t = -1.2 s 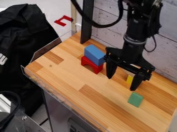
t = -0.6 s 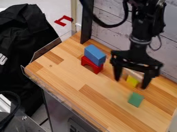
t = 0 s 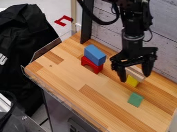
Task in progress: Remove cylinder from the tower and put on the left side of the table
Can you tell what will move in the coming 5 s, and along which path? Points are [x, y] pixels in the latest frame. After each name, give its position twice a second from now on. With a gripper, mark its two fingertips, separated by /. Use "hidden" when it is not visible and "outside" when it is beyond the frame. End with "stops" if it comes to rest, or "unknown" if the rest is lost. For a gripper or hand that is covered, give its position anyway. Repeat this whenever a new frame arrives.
natural wooden cylinder: [134, 70] [134, 70] [134, 70] [134, 70] [134, 70] [134, 70] [134, 70] [134, 70] [132, 71] [127, 68] [112, 60]
black robot gripper: [123, 82]/[147, 76] [124, 68]/[144, 60] [131, 63]/[147, 53] [130, 72]/[145, 63] [129, 76]/[144, 68] [128, 78]/[142, 70] [127, 79]/[141, 71] [129, 77]/[139, 71] [130, 76]/[137, 71] [127, 72]/[133, 68] [113, 64]/[118, 60]

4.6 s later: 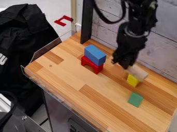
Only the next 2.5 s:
natural wooden cylinder: [125, 66] [109, 59] [101, 72] [106, 83] [111, 93] [115, 103]
black robot gripper: [125, 69]/[131, 65] [109, 62]/[115, 59] [101, 76]/[107, 72] [104, 85]/[110, 84] [108, 95]/[113, 96] [111, 104]/[117, 107]

